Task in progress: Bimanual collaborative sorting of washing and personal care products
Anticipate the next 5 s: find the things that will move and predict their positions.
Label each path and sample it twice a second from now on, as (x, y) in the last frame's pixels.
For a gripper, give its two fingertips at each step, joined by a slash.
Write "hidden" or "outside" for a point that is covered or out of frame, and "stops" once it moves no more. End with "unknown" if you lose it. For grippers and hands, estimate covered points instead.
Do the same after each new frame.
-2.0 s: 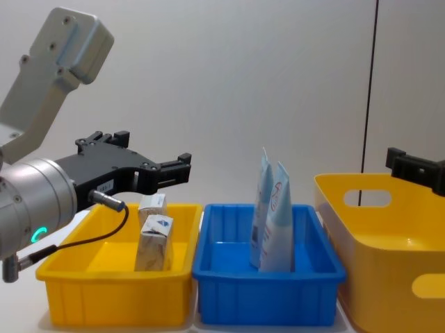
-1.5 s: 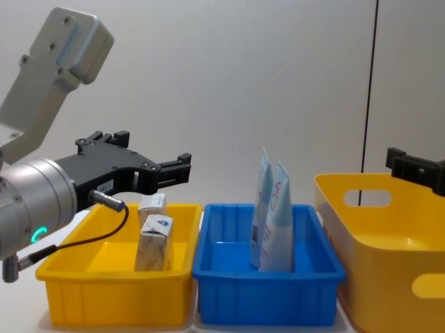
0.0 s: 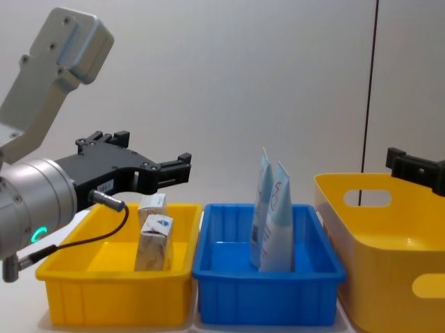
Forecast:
left gripper: (123, 138)/(186, 166) (138, 139)/(197, 164) (137, 153)/(209, 176) (134, 168)/(217, 188) (126, 183)/(209, 204) (125, 199)/(205, 218) (124, 206)/(201, 224) (121, 212)/(197, 229) (119, 215)/(193, 232) (118, 219)/(192, 236) (118, 227)/(191, 246)

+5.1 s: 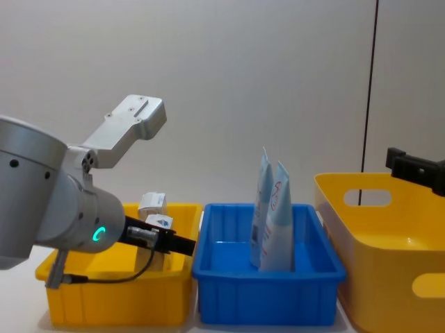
white leaf-patterned soap box: (154, 247) (154, 247) (154, 247) (154, 247) (154, 247) (154, 247) (154, 247) (154, 244) (149, 234) (133, 205) (140, 182)
left gripper: (118, 229)/(191, 248) (118, 232)/(190, 251) (123, 234)/(186, 250) (134, 236)/(179, 248) (145, 238)/(174, 247) (147, 239)/(173, 246) (147, 239)/(173, 246) (146, 234)/(172, 242) (141, 221)/(167, 228) (126, 185)/(149, 193) (131, 159)/(151, 169)

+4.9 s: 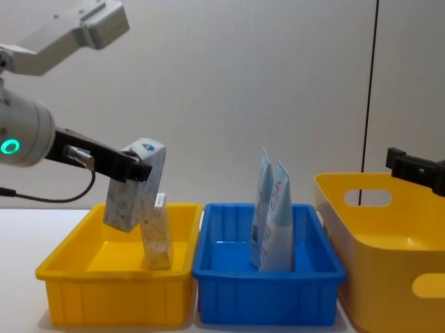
white leaf-patterned soap box: (135, 185) (162, 172) (203, 169) (252, 180) (300, 210) (322, 225) (327, 232) stops
left gripper: (127, 163)/(147, 173) (150, 146)/(169, 158) (184, 138)/(204, 153) (226, 143)/(246, 161) (267, 166)/(288, 187) (286, 179)/(308, 203) (291, 186)/(313, 211) stops
right gripper: (391, 157)/(444, 148) (391, 157)/(444, 148) (391, 157)/(444, 148) (391, 157)/(444, 148) (391, 157)/(444, 148) (391, 157)/(444, 148) (391, 157)/(444, 148) (388, 161)/(444, 151) (383, 173)/(437, 158) (382, 192)/(423, 165) (392, 223)/(415, 180)

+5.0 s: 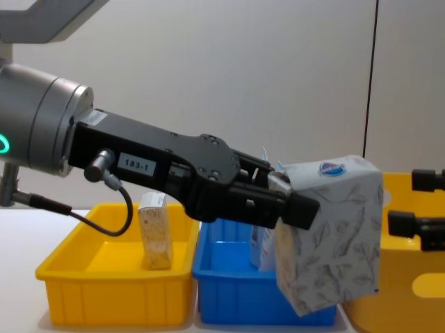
left gripper: (293, 188)/(314, 213) (293, 188)/(314, 213) (293, 188)/(314, 213) (293, 188)/(314, 213) (293, 188)/(314, 213) (293, 188)/(314, 213) (293, 188)/(314, 213) (293, 187)/(314, 212) (293, 185)/(313, 211) (294, 181)/(318, 216) (295, 178)/(320, 228)
right gripper: (392, 223)/(415, 180) (428, 281)/(419, 216) (424, 286)/(409, 219) (419, 291)/(400, 221) (397, 287)/(384, 215) (371, 281)/(367, 206) (344, 275)/(350, 198) (334, 266)/(343, 205) (325, 257)/(336, 212) (324, 256)/(336, 212) (329, 258)/(341, 213)

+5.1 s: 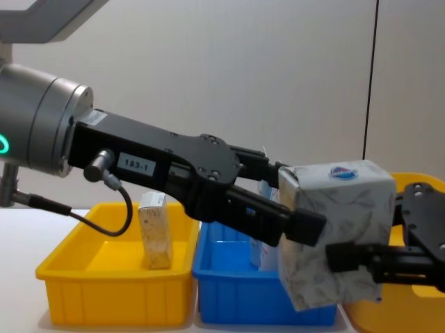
white leaf-patterned soap box: (336, 234) (360, 231) (387, 209) (417, 172) (433, 155) (440, 153) (444, 157) (444, 180) (443, 190) (404, 249) (396, 261)
left gripper: (296, 178)/(321, 230) (266, 166)/(297, 204) (230, 151)/(269, 180) (205, 143)/(249, 167) (195, 141)/(241, 163) (191, 140)/(238, 161) stops
right gripper: (330, 258)/(343, 214) (353, 253)/(366, 213) (378, 228)/(392, 198) (404, 189)/(419, 170) (421, 168)/(434, 155) (432, 163)/(440, 151) (440, 163)/(444, 154) (432, 187)/(444, 180) (428, 196)/(444, 189) (415, 201)/(444, 192) (411, 202)/(444, 192)

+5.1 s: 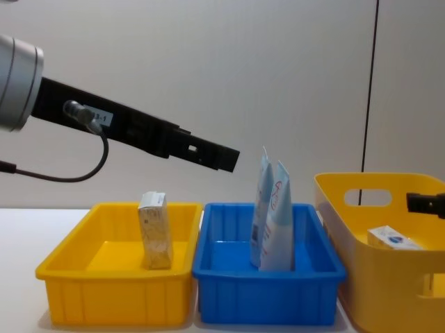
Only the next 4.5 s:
right gripper: (410, 203)/(444, 192) (378, 188)/(430, 179) (338, 179)/(396, 171) (302, 188)/(360, 178) (269, 203)/(326, 190) (250, 213)/(307, 195) (244, 216)/(301, 195) (246, 214)/(303, 193) (253, 211)/(298, 194) (264, 208)/(290, 197)

